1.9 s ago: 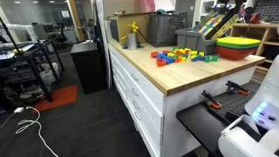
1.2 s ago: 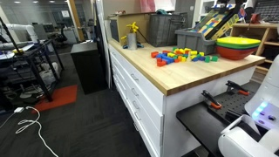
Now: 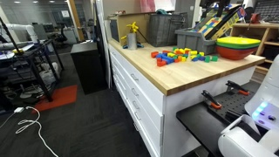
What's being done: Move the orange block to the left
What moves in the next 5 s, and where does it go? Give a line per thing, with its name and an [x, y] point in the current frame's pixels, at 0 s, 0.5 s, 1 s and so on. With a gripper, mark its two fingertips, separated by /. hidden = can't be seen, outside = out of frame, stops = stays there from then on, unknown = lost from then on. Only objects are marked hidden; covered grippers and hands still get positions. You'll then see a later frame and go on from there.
gripper: [217, 17]/[203, 18] [191, 21]/[176, 22] [179, 23]/[164, 23] [172, 26]/[158, 27] [169, 32]/[155, 33] [169, 36]/[155, 37] [168, 41]/[154, 42] [164, 47]/[150, 48] [161, 49]/[148, 49] [161, 49]/[148, 49] [161, 58]/[148, 58]

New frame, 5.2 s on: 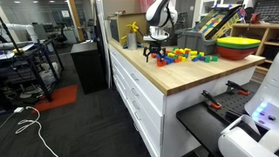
orange block: [162, 64] [162, 64] [161, 64] [160, 64] [159, 64] [157, 63] [157, 60] [161, 56] [167, 52] [168, 53] [173, 49]
gripper: [160, 63]/[148, 62] [160, 63]/[147, 62] [160, 62]/[148, 60] [165, 64]/[154, 63] [163, 65]/[156, 64] [160, 65]/[156, 64] [159, 62]/[155, 61] [165, 58]/[161, 57] [170, 53]/[166, 53] [170, 54]/[166, 54] [176, 51]/[172, 51]

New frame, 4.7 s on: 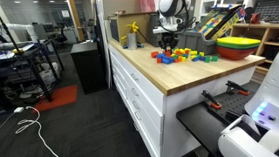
orange block: [168, 53] [175, 47] [178, 43] [177, 44] [179, 45] [179, 45] [179, 47] stops
gripper: [171, 54]/[166, 54] [179, 48]/[175, 48] [180, 43]/[176, 44] [179, 45]/[176, 45] [180, 45]/[177, 47] [182, 46]/[178, 47] [181, 42]/[176, 44] [179, 38]/[171, 43] [175, 35]/[166, 39] [174, 34]/[164, 36] [173, 38]/[161, 39]

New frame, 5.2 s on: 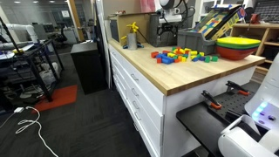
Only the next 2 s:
gripper: [173, 39]/[161, 40] [175, 45]/[163, 45] [180, 47]/[167, 48] [180, 41]/[168, 42] [182, 38]/[170, 38]

